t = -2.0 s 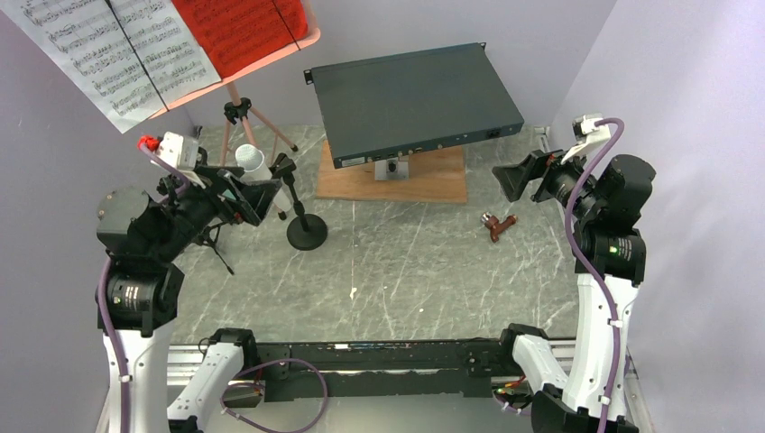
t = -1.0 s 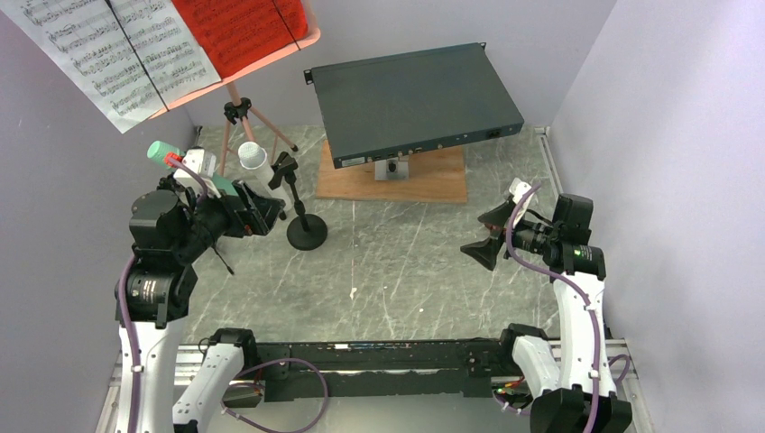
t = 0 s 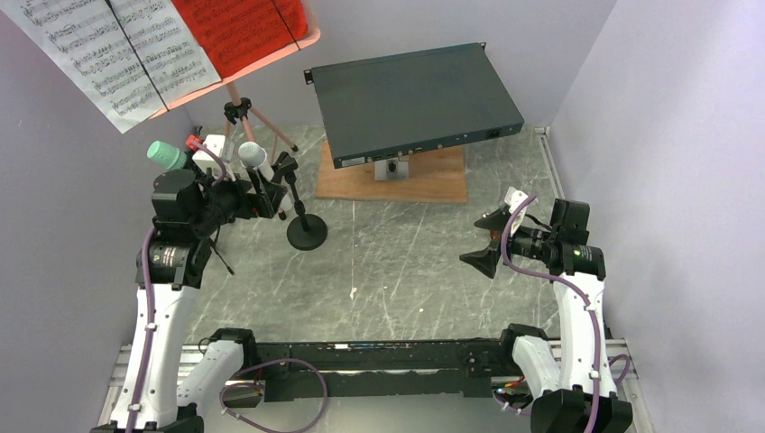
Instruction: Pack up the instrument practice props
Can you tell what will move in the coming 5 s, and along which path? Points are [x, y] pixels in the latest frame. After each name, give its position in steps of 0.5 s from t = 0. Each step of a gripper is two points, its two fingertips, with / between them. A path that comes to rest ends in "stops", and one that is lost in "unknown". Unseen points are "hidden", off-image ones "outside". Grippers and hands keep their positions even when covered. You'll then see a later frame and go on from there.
white toy microphone: [264, 176] [265, 176] [266, 177] [267, 183] [288, 184] [340, 186] [405, 189] [402, 197] stops
black round-base microphone stand: [300, 211] [300, 211] [300, 211] [301, 218] [327, 232] [366, 238] [412, 244] stops
robot's left gripper: [252, 183]/[285, 187] [260, 176]/[287, 185] [263, 169]/[283, 177] [273, 180]/[287, 189] [297, 182]/[307, 193] [378, 189]/[383, 203] [418, 191]/[424, 205] [419, 194]/[424, 209] [394, 187]/[411, 217] [375, 195]/[394, 229] [376, 195]/[395, 229]
robot's right gripper: [460, 255]/[474, 224] [460, 256]/[474, 224] [460, 256]/[474, 224] [460, 256]/[474, 224] [460, 256]/[473, 224] [459, 257]/[471, 224] [457, 261]/[469, 227] [457, 261]/[468, 228] [457, 261]/[468, 228] [453, 256]/[456, 217] [431, 230]/[431, 190]

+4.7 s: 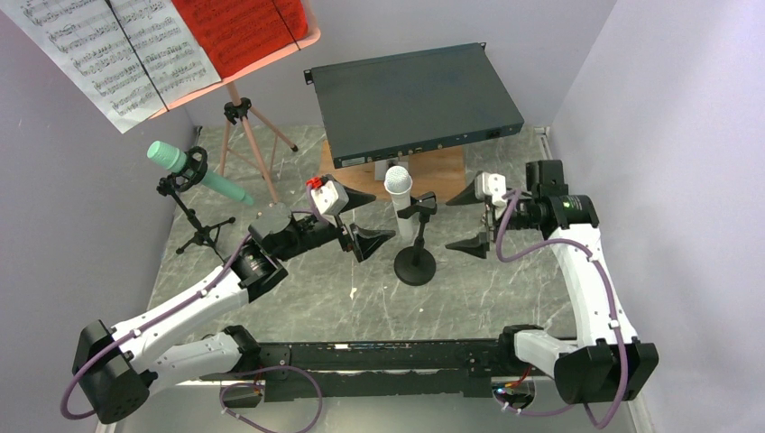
white toy microphone: [402, 200] [402, 200] [402, 200] [401, 199] [400, 196] [376, 204] [382, 243] [411, 258] [453, 249] [462, 243] [457, 236]
robot's left gripper: [376, 198]/[394, 231] [377, 195]/[395, 229] [383, 187]/[402, 219] [395, 178]/[412, 205] [404, 187]/[409, 195] [388, 188]/[394, 200] [369, 232]/[373, 244] [415, 264]/[417, 276] [459, 238]/[466, 251] [469, 232]/[478, 243] [462, 226]/[472, 236]
robot's right gripper: [446, 245]/[446, 204] [425, 229]/[424, 189] [420, 223]/[420, 186] [420, 222]/[421, 185] [420, 208]/[421, 196] [421, 216]/[422, 194] [439, 234]/[444, 192] [446, 279]/[449, 239] [446, 295]/[441, 251] [441, 283]/[437, 251] [434, 273]/[430, 249]

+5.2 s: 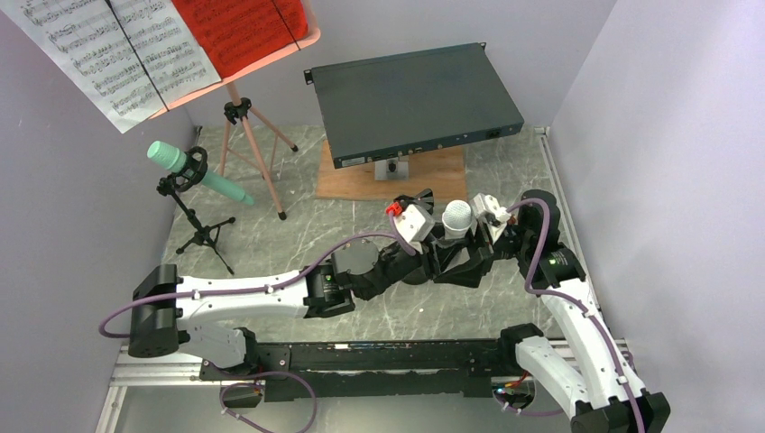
white toy microphone: [454, 236] [463, 228] [488, 220] [532, 203] [533, 170] [518, 164] [495, 169] [475, 170] stops
robot's left gripper: [456, 226]/[466, 236] [452, 220]/[468, 238] [409, 218]/[430, 264] [402, 257]/[407, 302] [398, 253]/[404, 297] [396, 251]/[401, 293] [394, 249]/[400, 292] [394, 249]/[400, 292] [389, 243]/[398, 286] [387, 241]/[397, 282] [384, 237]/[395, 278]
robot's right gripper: [434, 279]/[427, 252] [437, 266]/[434, 252] [468, 246]/[473, 234] [508, 219]/[517, 216] [508, 180]/[518, 183] [496, 173]/[504, 178] [487, 173]/[499, 179] [488, 178]/[500, 185] [491, 187]/[505, 187] [465, 234]/[474, 204] [426, 240]/[423, 209]

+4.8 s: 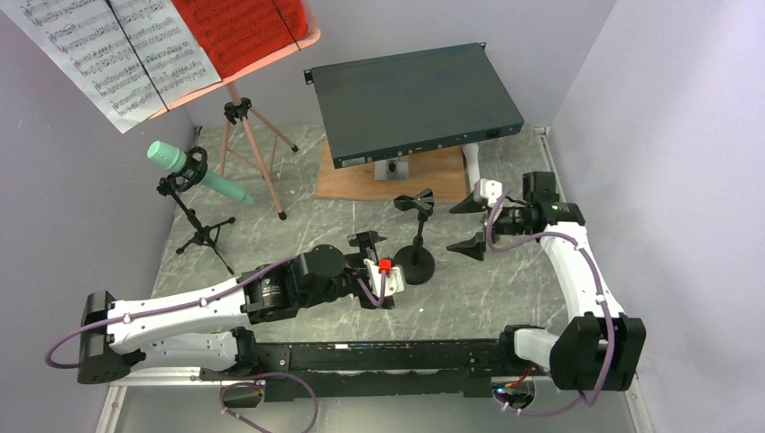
black round-base microphone stand: [416, 244] [416, 244] [417, 242] [434, 236] [475, 220] [507, 202] [520, 182] [524, 163] [520, 152] stops
robot's right gripper: [447, 246]/[450, 211] [418, 236]/[416, 210] [411, 229]/[410, 220] [424, 226]/[423, 222] [486, 197]/[488, 193] [512, 176]/[515, 174] [531, 153]/[534, 152] [535, 132]/[539, 131] [534, 120]/[538, 120] [526, 116]/[534, 117] [518, 136]/[543, 140]

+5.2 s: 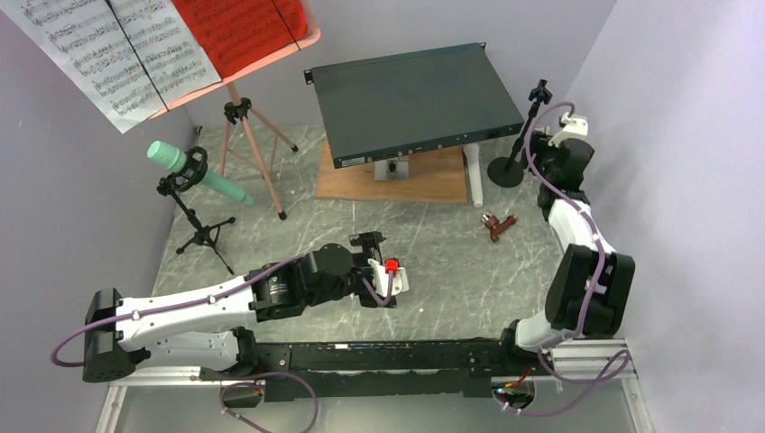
black round-base microphone stand: [516, 150] [516, 150] [516, 150] [516, 150] [516, 150] [517, 150] [544, 151] [535, 183] [459, 251] [445, 270] [443, 273]
robot's left gripper: [386, 240]/[394, 280] [385, 242]/[393, 282] [372, 223]/[389, 258] [359, 236]/[385, 263] [342, 261]/[369, 281] [336, 260]/[364, 278] [352, 263]/[378, 282] [373, 265]/[391, 292] [401, 257]/[416, 288] [432, 250]/[448, 278] [449, 259]/[457, 274]
robot's right gripper: [524, 150]/[549, 155] [503, 180]/[524, 176] [492, 202]/[510, 189] [499, 199]/[521, 189] [513, 160]/[536, 158] [516, 132]/[529, 132] [532, 134]/[533, 134] [550, 148]/[553, 147] [454, 229]/[455, 228] [442, 255]/[442, 253] [442, 254]/[442, 252]

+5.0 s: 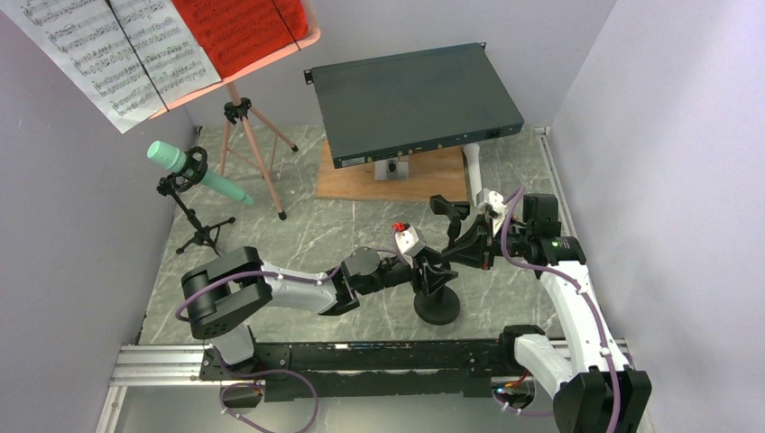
black round-base microphone stand: [443, 273] [445, 274] [440, 279] [439, 258] [439, 240] stops
robot's left gripper: [450, 259]/[458, 274] [451, 269]/[456, 278] [441, 274]/[445, 280] [438, 248]/[443, 254] [443, 228]/[448, 233] [436, 220]/[446, 220] [413, 230]/[436, 252] [430, 232]/[443, 258] [440, 228]/[447, 243] [448, 224]/[452, 226] [441, 221]/[448, 222]
robot's right gripper: [442, 254]/[442, 252] [442, 254]/[442, 252] [441, 266]/[442, 240] [435, 275]/[434, 249] [431, 261]/[431, 257] [432, 249]/[433, 245] [434, 255]/[435, 251] [433, 260]/[433, 255] [433, 261]/[433, 256] [435, 256]/[436, 251] [434, 251]/[435, 247]

